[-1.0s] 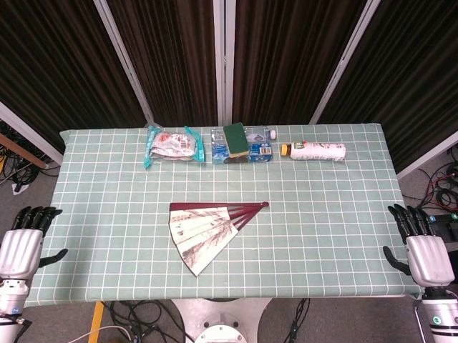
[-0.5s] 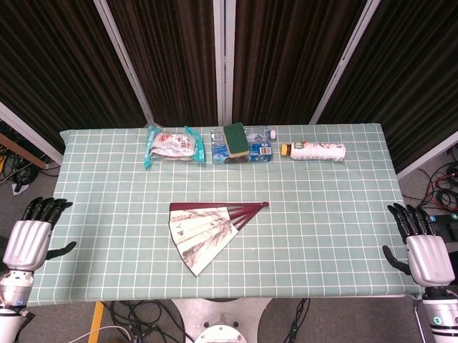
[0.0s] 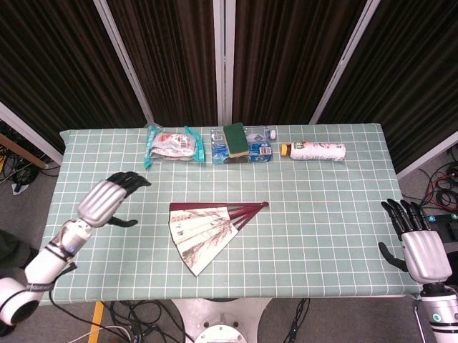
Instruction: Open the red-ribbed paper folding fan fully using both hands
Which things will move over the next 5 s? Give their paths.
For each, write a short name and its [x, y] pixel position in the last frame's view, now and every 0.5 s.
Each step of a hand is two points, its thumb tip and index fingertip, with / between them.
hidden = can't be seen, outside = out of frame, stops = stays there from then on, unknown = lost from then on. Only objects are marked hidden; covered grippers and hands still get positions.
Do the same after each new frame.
red-ribbed paper folding fan: [208, 230] [208, 230] [208, 230] [208, 230] [208, 231] [208, 237] [203, 233] [203, 215] [218, 217] [218, 211] [215, 211]
left robot hand: [137, 222]/[150, 184] [184, 212]/[198, 186] [199, 213]/[210, 193] [205, 214]/[214, 196] [210, 217]/[217, 202] [212, 218]/[217, 208] [210, 214]/[211, 206] [199, 205]/[195, 199] [203, 204]/[193, 198] [205, 206]/[195, 199] [201, 207]/[191, 202]
right robot hand: [380, 243]/[381, 203] [383, 243]/[385, 202] [385, 242]/[387, 201] [388, 242]/[391, 202] [391, 243]/[395, 203] [392, 244]/[396, 203] [391, 242]/[395, 201] [353, 246]/[347, 208] [299, 235]/[288, 199] [262, 224]/[263, 189] [257, 209]/[247, 191]

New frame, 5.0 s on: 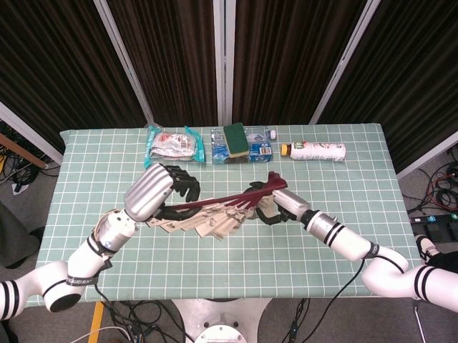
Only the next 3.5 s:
red-ribbed paper folding fan: [215, 211] [230, 199] [233, 192] [232, 189] [234, 193] [231, 200] [229, 204] [228, 205]
left robot hand: [201, 207]/[191, 202] [193, 207]/[186, 202] [184, 207]/[185, 198] [180, 208]/[187, 198] [181, 214]/[188, 206] [189, 227]/[200, 211] [185, 236]/[206, 205] [132, 221]/[137, 180]
right robot hand: [257, 209]/[247, 191] [280, 188]/[273, 178] [297, 182]/[291, 172] [305, 186]/[299, 173] [309, 193]/[302, 181] [312, 205]/[302, 189] [324, 223]/[313, 190] [358, 228]/[355, 187]

